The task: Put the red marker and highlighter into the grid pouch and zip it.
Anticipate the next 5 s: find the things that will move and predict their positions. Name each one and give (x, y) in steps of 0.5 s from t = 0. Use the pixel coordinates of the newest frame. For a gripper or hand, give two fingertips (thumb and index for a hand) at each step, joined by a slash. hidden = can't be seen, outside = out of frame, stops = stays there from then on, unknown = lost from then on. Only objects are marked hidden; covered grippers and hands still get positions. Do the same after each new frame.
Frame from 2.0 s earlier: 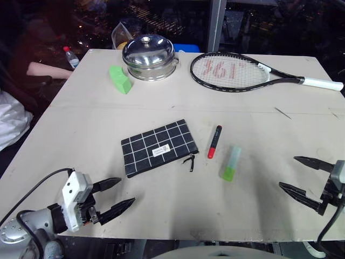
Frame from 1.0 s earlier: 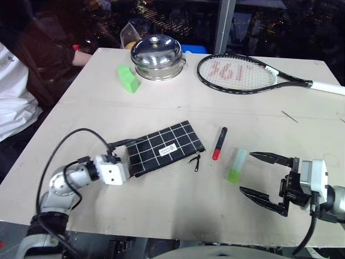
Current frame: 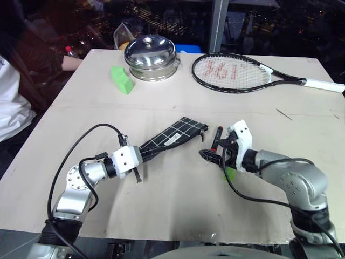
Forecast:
black grid pouch: (170, 139) (172, 141) (178, 137) (191, 131) (199, 127) (198, 129) (194, 130) (189, 130) (182, 130) (170, 127) (169, 126)
red-capped marker: (216, 143) (213, 142) (213, 142) (213, 142) (213, 142) (213, 142) (213, 142) (212, 142) (211, 142) (209, 141) (205, 137)
left gripper: (167, 146)/(168, 148) (168, 150)/(169, 152) (173, 145)/(174, 146) (185, 137)/(186, 139) (194, 131)/(196, 133) (192, 131)/(193, 133) (189, 133)/(190, 135) (187, 136)/(188, 138) (178, 136)/(179, 139) (167, 133)/(168, 136) (165, 131)/(167, 134)
right gripper: (215, 141)/(199, 152) (199, 139)/(197, 142) (196, 141)/(195, 143) (192, 142)/(191, 144) (197, 139)/(193, 145) (209, 132)/(203, 139) (208, 128)/(207, 132) (203, 125)/(201, 137) (203, 124)/(199, 141) (209, 135)/(201, 142) (205, 135)/(201, 139)
human hand: outside (81, 50)/(85, 46) outside outside (37, 117)/(35, 125) (36, 118)/(34, 126) (34, 119)/(32, 126) (33, 119)/(32, 126) (33, 119)/(31, 127) (30, 121)/(29, 128) (30, 120)/(29, 128)

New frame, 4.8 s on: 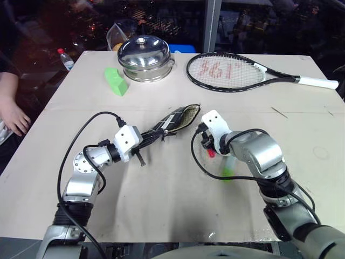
black grid pouch: (167, 125) (173, 126) (180, 127) (184, 129) (183, 131) (183, 132) (188, 133) (193, 131) (196, 128) stops
red-capped marker: (206, 141) (202, 130) (196, 124) (191, 129) (188, 129) (186, 129) hidden hidden hidden hidden hidden
green highlighter: (230, 164) (231, 164) (232, 164) (232, 164) (231, 164) (234, 167) (228, 145) hidden (212, 122) hidden hidden
left gripper: (163, 131)/(164, 133) (169, 132)/(170, 134) (176, 133)/(177, 135) (179, 133)/(180, 135) (176, 133)/(177, 135) (175, 135)/(176, 137) (183, 136)/(184, 138) (190, 135)/(191, 138) (193, 130)/(194, 132) (194, 125)/(195, 127) (193, 124)/(194, 126)
right gripper: (208, 140)/(202, 142) (201, 128)/(198, 133) (194, 119)/(193, 128) (212, 124)/(217, 149) (226, 144)/(238, 166) (230, 161)/(239, 173) (228, 141)/(230, 150) (214, 122)/(213, 134) (218, 115)/(215, 132) (206, 123)/(200, 134) (189, 126)/(186, 130)

